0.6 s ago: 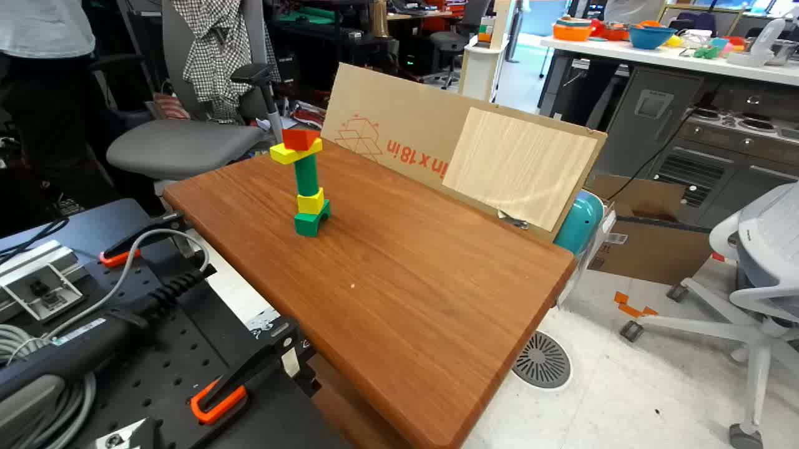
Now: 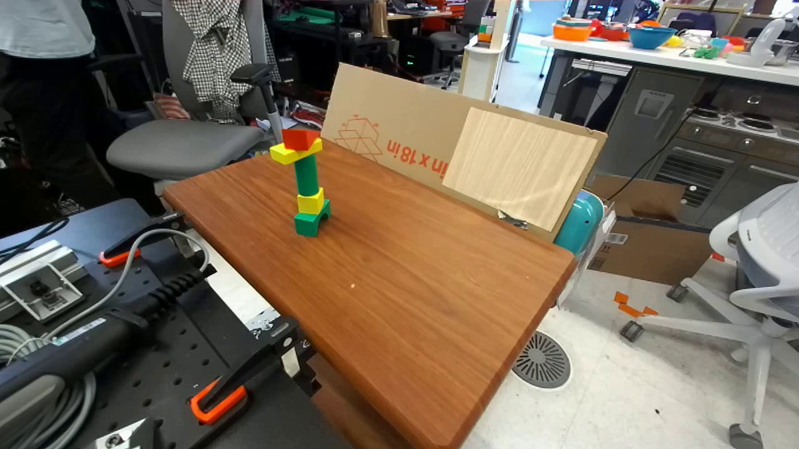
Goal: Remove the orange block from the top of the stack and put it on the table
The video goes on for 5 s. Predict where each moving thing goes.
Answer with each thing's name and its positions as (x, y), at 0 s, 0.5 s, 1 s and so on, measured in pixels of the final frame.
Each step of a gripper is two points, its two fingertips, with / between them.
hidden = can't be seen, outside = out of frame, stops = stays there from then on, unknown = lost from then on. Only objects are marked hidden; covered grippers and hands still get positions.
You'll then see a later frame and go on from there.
gripper: outside outside outside outside outside (299, 82)/(218, 73) (329, 127)/(258, 113) (345, 132)/(280, 120) (337, 125)/(272, 114) (330, 136)/(266, 123) (322, 137)/(258, 127)

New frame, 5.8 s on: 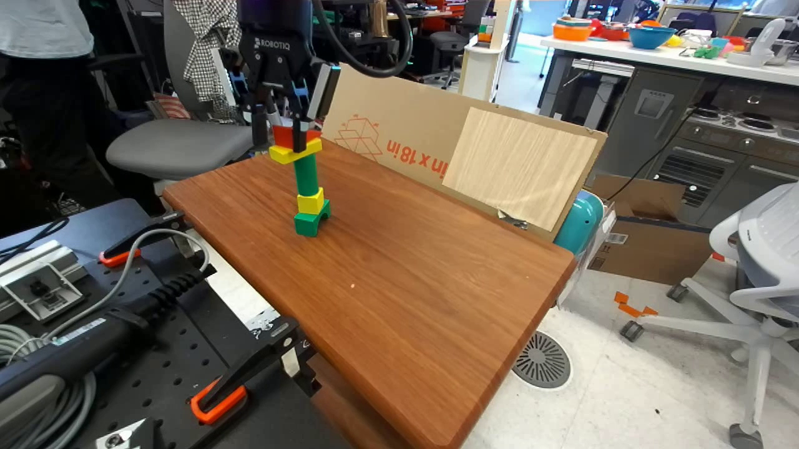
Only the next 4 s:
orange wedge block: (295, 137) (292, 126) (295, 127) (296, 179) (312, 273) (369, 295) (405, 290) (413, 294) (421, 298)
gripper: (300, 150)/(263, 143) (295, 146)/(270, 142) (298, 129)/(272, 126) (291, 197)/(264, 187) (287, 325)/(264, 301) (361, 331)/(337, 308) (408, 318)/(384, 298) (414, 324)/(390, 305) (427, 300)/(368, 264)

